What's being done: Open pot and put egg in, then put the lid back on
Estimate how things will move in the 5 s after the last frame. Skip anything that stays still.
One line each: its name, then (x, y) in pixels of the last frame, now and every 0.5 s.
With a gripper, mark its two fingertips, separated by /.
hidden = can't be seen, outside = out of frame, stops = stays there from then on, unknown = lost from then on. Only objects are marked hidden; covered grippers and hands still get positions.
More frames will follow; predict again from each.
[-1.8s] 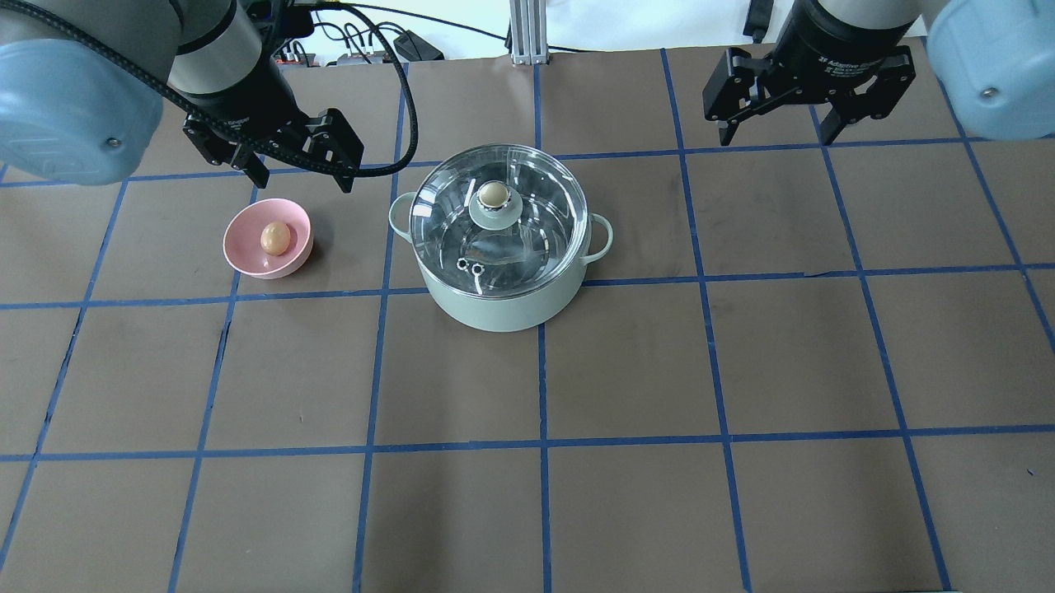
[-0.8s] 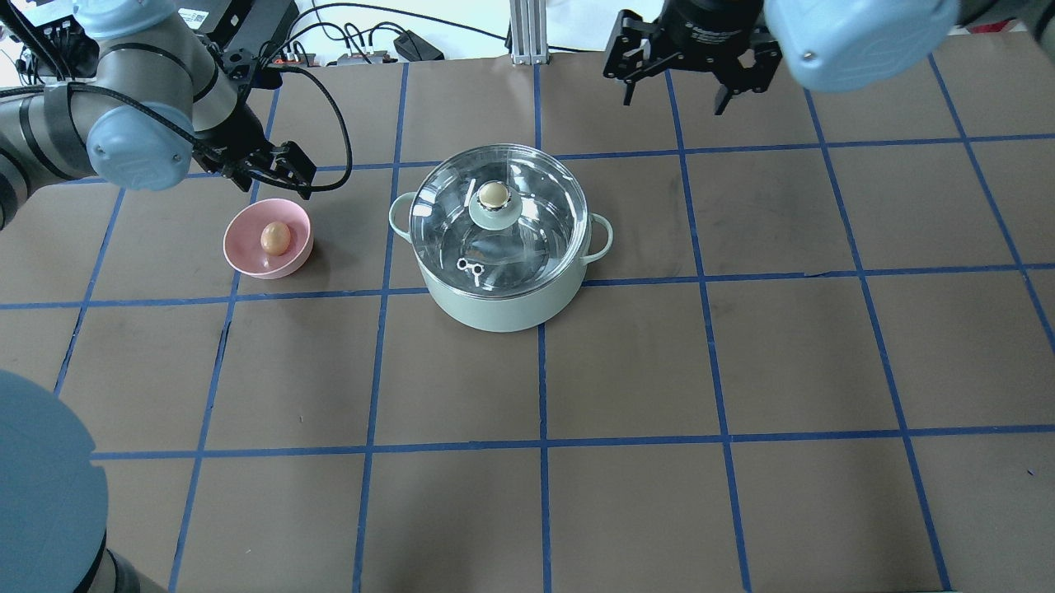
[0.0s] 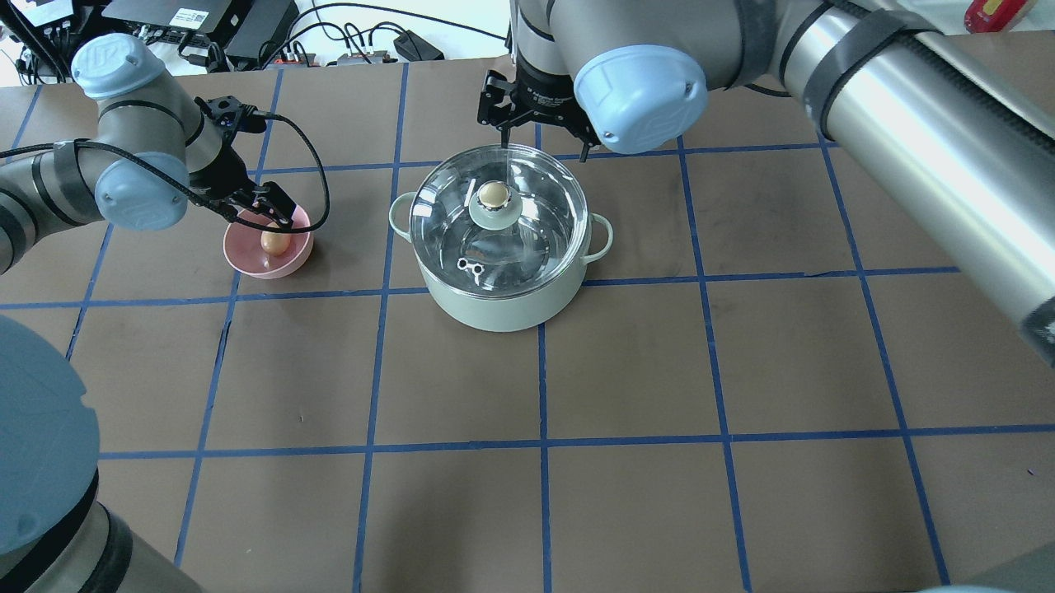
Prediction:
brown egg: (275, 239) (270, 241) (268, 244) (275, 244) (274, 242) (269, 243) (264, 238) (254, 229) (325, 207) (431, 180) (470, 204)
glass pot lid: (498, 219) (498, 219) (498, 219) (498, 219) (495, 216) (550, 187) (682, 149) (784, 134) (822, 137) (843, 141) (843, 142)
robot's left gripper: (237, 218)/(289, 226) (236, 230)/(287, 238) (237, 236)/(289, 242) (242, 241)/(293, 244) (246, 245)/(295, 248) (258, 249)/(288, 251) (260, 246)/(284, 248) (244, 236)/(270, 238) (274, 200)/(304, 200) (403, 183)/(435, 180) (474, 209)/(504, 206)
robot's right gripper: (510, 143)/(581, 157) (469, 181)/(536, 192) (465, 199)/(528, 207) (472, 210)/(517, 216) (474, 209)/(508, 214) (508, 181)/(546, 184) (668, 131)/(711, 130) (785, 122)/(828, 116) (832, 126)/(876, 119) stops

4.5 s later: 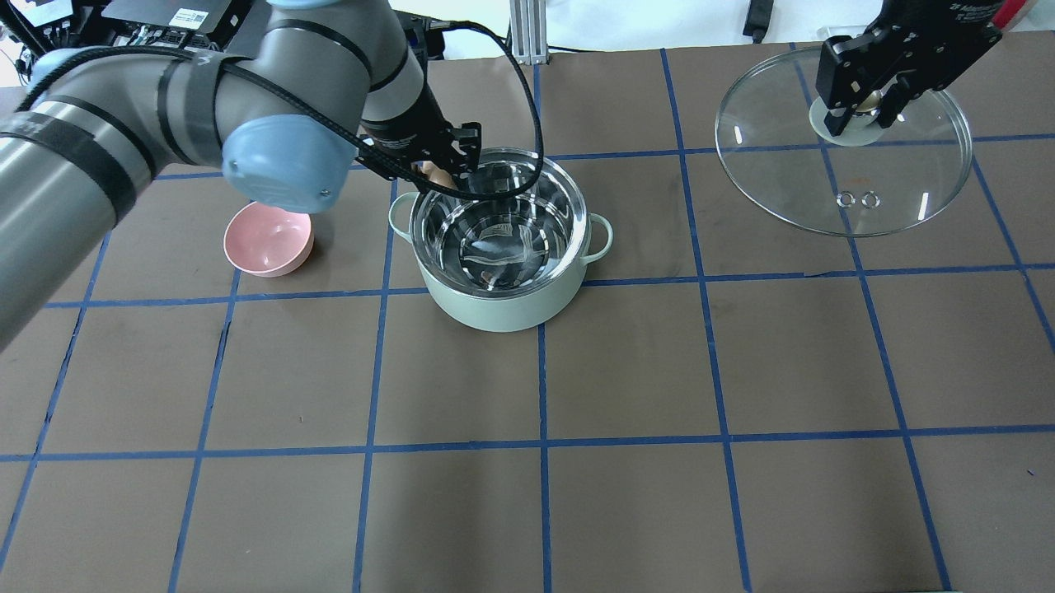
brown egg: (438, 178) (472, 206) (499, 230) (502, 241) (507, 250) (513, 250) (510, 249) (503, 249) (507, 243) stops
glass pot lid: (844, 142) (843, 142) (842, 142) (841, 142) (839, 142) (780, 140) (667, 149) (571, 170) (505, 202) (499, 213) (496, 222)
robot's left gripper: (410, 184)/(443, 181) (475, 211)/(506, 208) (486, 238)/(515, 237) (486, 250)/(516, 249) (468, 236)/(529, 233) (419, 231)/(492, 225) (268, 219)/(355, 214) (225, 200)/(313, 198) (219, 196)/(308, 195) (176, 190)/(268, 191) (174, 189)/(267, 189)
robot's right gripper: (833, 130)/(877, 123) (833, 132)/(877, 124) (831, 132)/(875, 125) (831, 132)/(875, 125) (830, 131)/(874, 124) (780, 128)/(824, 123) (652, 134)/(695, 134) (532, 163)/(571, 166) (482, 187)/(518, 191) (475, 202)/(510, 206) (476, 218)/(510, 220)

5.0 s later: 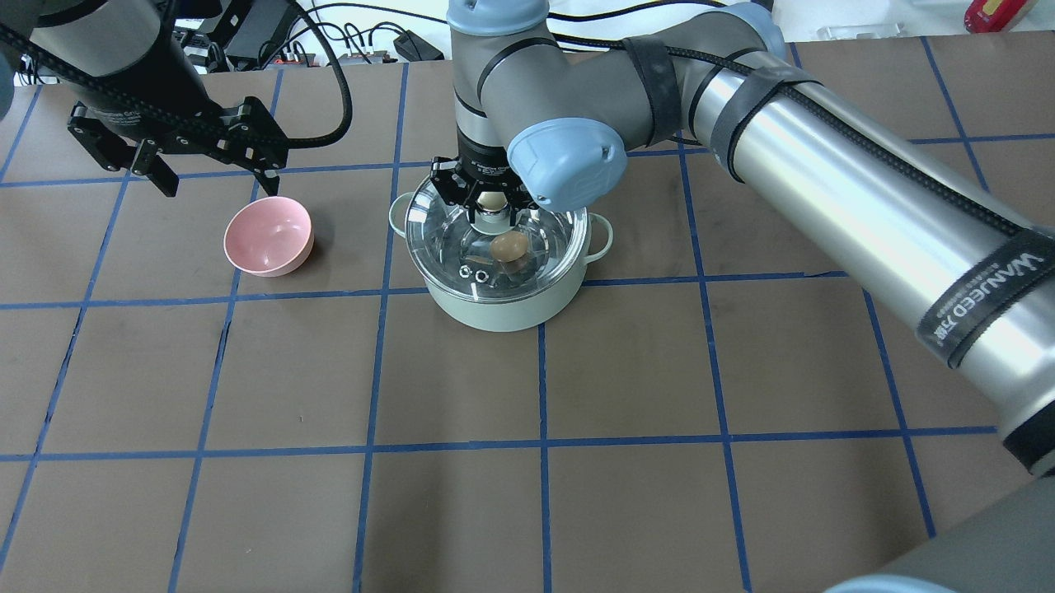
robot's right gripper: (476, 218)/(510, 221) (476, 221)/(511, 222) (476, 221)/(511, 222) (477, 222)/(511, 223) (478, 220)/(513, 220) (480, 216)/(514, 216) (481, 217)/(516, 217) (467, 205)/(537, 206) (562, 172)/(645, 177) (697, 130)/(783, 127) (765, 118)/(851, 113)

